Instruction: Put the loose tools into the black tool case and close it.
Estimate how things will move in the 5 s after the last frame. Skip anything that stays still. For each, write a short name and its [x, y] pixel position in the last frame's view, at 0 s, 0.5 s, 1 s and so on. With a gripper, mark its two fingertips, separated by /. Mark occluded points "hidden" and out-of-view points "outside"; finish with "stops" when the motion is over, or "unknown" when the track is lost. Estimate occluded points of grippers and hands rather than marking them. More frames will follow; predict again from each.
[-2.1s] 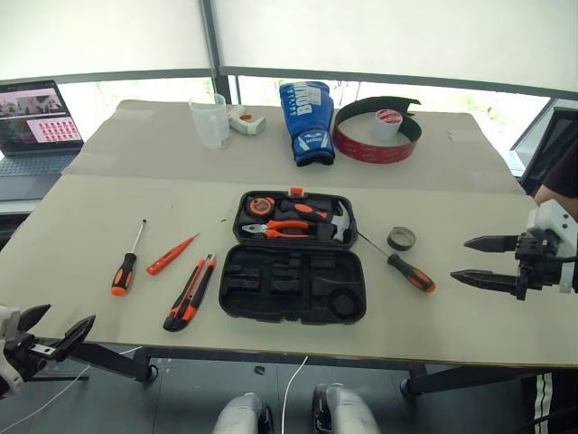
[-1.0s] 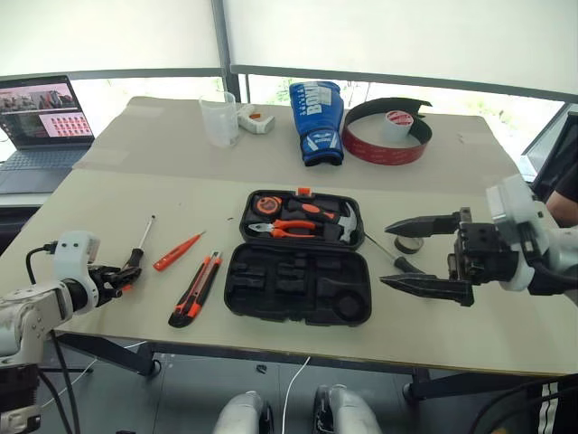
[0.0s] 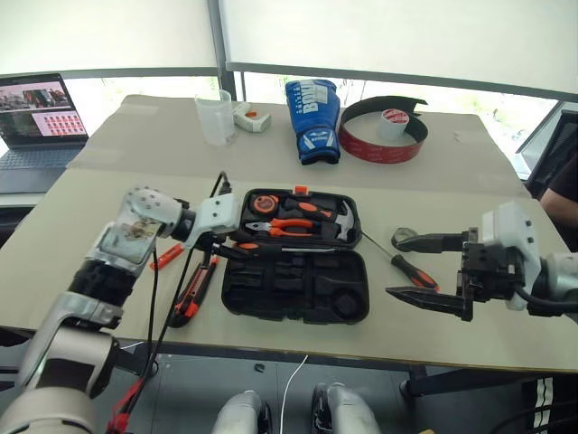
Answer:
short orange-black screwdriver: [269, 248] [275, 252] [280, 255] [279, 255] [277, 256] [277, 256] [277, 256] [276, 256] [273, 256] stops
long orange-black screwdriver: [408, 268] [411, 268] [415, 269] [414, 269] [412, 269] [409, 272] [407, 275] [398, 270] [380, 258] [363, 246] [319, 254]
left gripper: [252, 239]/[252, 257] [271, 241]/[272, 256] [287, 242]/[291, 256] [287, 231]/[287, 245] [287, 214]/[285, 235] [273, 224]/[273, 254] [258, 233]/[260, 272] [253, 234]/[257, 276] [248, 235]/[254, 279] [243, 237]/[251, 282] [237, 241]/[240, 285]
right gripper: [395, 243]/[386, 289] [395, 243]/[382, 290] [396, 241]/[380, 288] [413, 250]/[392, 288] [443, 261]/[414, 287] [440, 256]/[424, 271] [438, 251]/[435, 255] [418, 247]/[417, 252] [401, 246]/[398, 256] [383, 246]/[378, 260] [341, 245]/[336, 266]

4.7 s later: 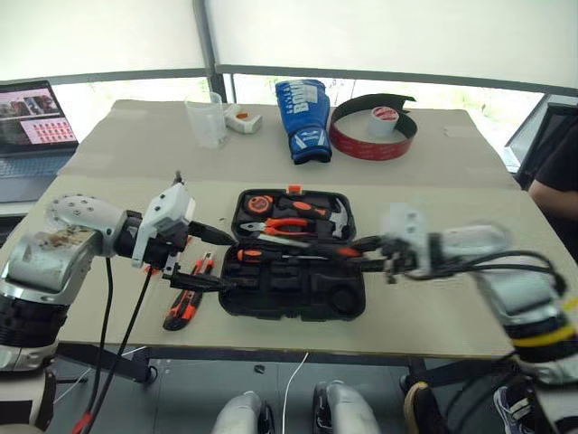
long orange-black screwdriver: [320, 250] [319, 257] [318, 265] [318, 269] [317, 269] [318, 270] [323, 271] stops
orange voltage tester pen: [168, 256] [169, 255] [170, 254] [169, 255] [167, 256] [168, 255] [174, 253] [174, 246] [228, 248] [271, 269] [269, 272]
left gripper: [237, 242]/[237, 286] [237, 240]/[242, 284] [238, 239]/[247, 283] [224, 240]/[237, 282] [187, 246]/[203, 282] [143, 255]/[164, 283] [123, 256]/[147, 276] [166, 237]/[179, 251] [219, 242]/[221, 253] [259, 260]/[257, 272] [264, 251]/[259, 275]
right gripper: [348, 245]/[343, 265] [336, 245]/[332, 266] [324, 246]/[321, 268] [313, 242]/[309, 260] [311, 227]/[307, 246] [314, 218]/[308, 245] [323, 234]/[316, 277] [333, 255]/[327, 302] [351, 278]/[345, 326] [350, 273]/[339, 319] [351, 269]/[337, 314]

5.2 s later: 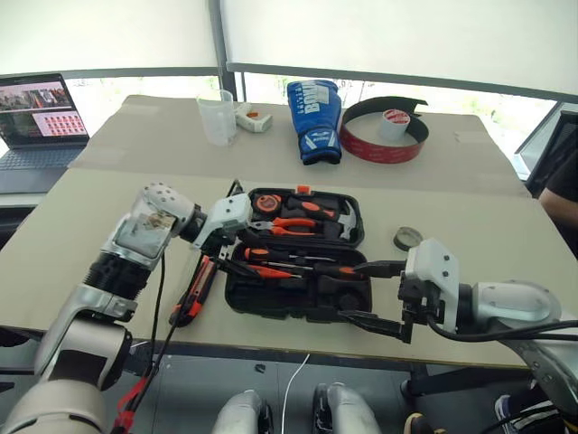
orange-black utility knife: [196, 289] [196, 289] [196, 289] [196, 289] [197, 289] [198, 289] [204, 286] [199, 288] [208, 282] [233, 267] [275, 297]
left gripper: [266, 244]/[261, 276] [267, 252]/[263, 274] [268, 259]/[266, 271] [270, 266]/[268, 270] [223, 279]/[232, 290] [176, 292]/[195, 310] [142, 297]/[172, 317] [176, 280]/[200, 293] [199, 278]/[211, 291] [224, 261]/[221, 284] [262, 284]/[258, 307]
right gripper: [352, 269]/[338, 313] [351, 267]/[337, 311] [350, 265]/[336, 309] [350, 262]/[335, 305] [340, 259]/[330, 303] [331, 256]/[325, 301] [322, 253]/[320, 299] [323, 258]/[319, 306] [329, 263]/[324, 311] [340, 273]/[336, 323] [350, 281]/[342, 330]

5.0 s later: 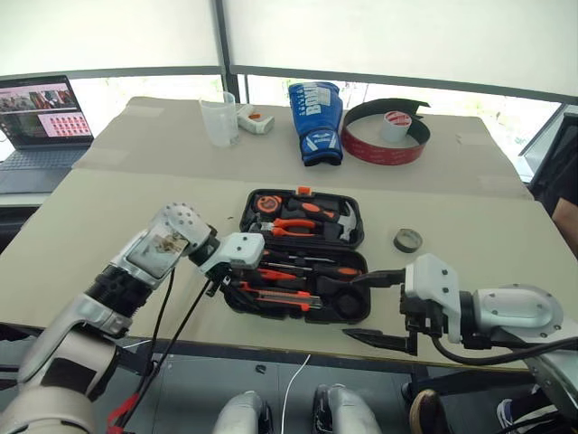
orange-black utility knife: [275, 297] [281, 297] [282, 297] [282, 297] [285, 297] [287, 298] [287, 300] [284, 299] stops
small black tape roll: [408, 241] [408, 241] [410, 241] [409, 241] [414, 242] [415, 243] [415, 243] [409, 241] [404, 238] [402, 234] [369, 282]
left gripper: [262, 284]/[258, 307] [267, 284]/[266, 316] [264, 282]/[261, 291] [266, 290]/[264, 295] [275, 292]/[271, 297] [281, 286]/[278, 290] [283, 284]/[280, 288] [275, 216]/[272, 259] [280, 223]/[275, 268] [275, 234]/[271, 281] [275, 253]/[261, 300]
right gripper: [350, 281]/[342, 330] [350, 279]/[340, 328] [350, 278]/[341, 327] [350, 278]/[340, 326] [349, 278]/[340, 325] [350, 276]/[340, 322] [350, 275]/[340, 322] [428, 238]/[407, 268] [403, 229]/[387, 251] [397, 231]/[390, 242] [366, 286]/[360, 298]

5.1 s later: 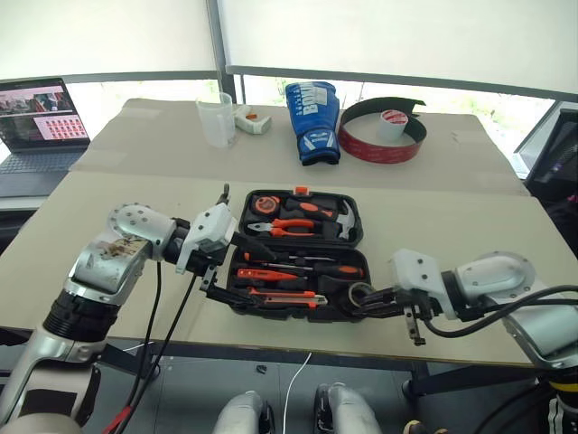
short orange-black screwdriver: [274, 257] [275, 257] [275, 257] [275, 258] [274, 267] [276, 277] [276, 277] [273, 276] [274, 267] [282, 243] hidden
long orange-black screwdriver: [324, 270] [326, 270] [326, 270] [326, 273] [325, 284] [331, 292] [330, 292] [326, 291] [326, 283] [331, 254] hidden
orange voltage tester pen: [266, 275] [266, 275] [266, 275] [265, 276] [263, 285] [266, 297] [266, 297] [263, 297] [264, 287] [273, 262] hidden
orange-black utility knife: [281, 298] [282, 298] [282, 298] [281, 300] [277, 311] [283, 324] [282, 324] [279, 324] [278, 313] [289, 285] hidden
small black tape roll: [361, 295] [352, 297] [351, 301] [350, 304] [349, 318] [357, 326] [356, 326] [353, 325] [351, 317] [358, 283] hidden
black tool case: [300, 257] [300, 257] [300, 257] [299, 259] [298, 269] [303, 278] [302, 277] [298, 277] [299, 265] [306, 226] [311, 233]
left gripper: [275, 258]/[259, 304] [278, 259]/[266, 303] [265, 260]/[254, 293] [228, 265]/[227, 269] [229, 267]/[227, 272] [227, 265]/[231, 272] [220, 212]/[239, 226] [244, 233]/[253, 239] [240, 226]/[245, 230] [240, 201]/[243, 206] [226, 203]/[232, 213]
right gripper: [359, 299]/[352, 312] [349, 301]/[345, 313] [349, 269]/[351, 292] [378, 268]/[378, 272] [370, 282]/[370, 287] [378, 276]/[374, 284] [386, 229]/[370, 250] [359, 234]/[353, 239] [364, 225]/[361, 229] [369, 191]/[367, 195] [377, 224]/[374, 236]

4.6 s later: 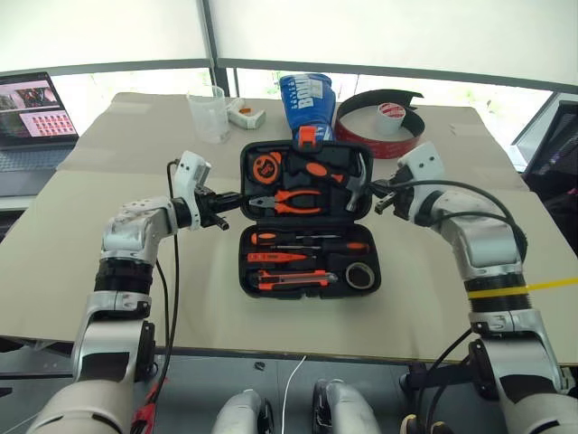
black tool case: [308, 218] [312, 237] [316, 255] [317, 265] [315, 259] [313, 253] [315, 255] [317, 262] [319, 266] stops
left gripper: [242, 194]/[245, 200] [222, 206]/[229, 217] [202, 217]/[213, 233] [207, 216]/[214, 229] [226, 214]/[230, 223] [245, 212]/[246, 216] [267, 222]/[266, 225] [292, 243]/[290, 247] [308, 255]/[307, 259] stops
right gripper: [371, 184]/[368, 188] [378, 235]/[375, 248] [386, 286]/[382, 307] [381, 317]/[378, 331] [373, 298]/[372, 307] [366, 279]/[365, 282] [364, 277]/[364, 280] [368, 276]/[368, 280] [365, 283]/[366, 287] [360, 288]/[361, 291] [361, 277]/[361, 280]

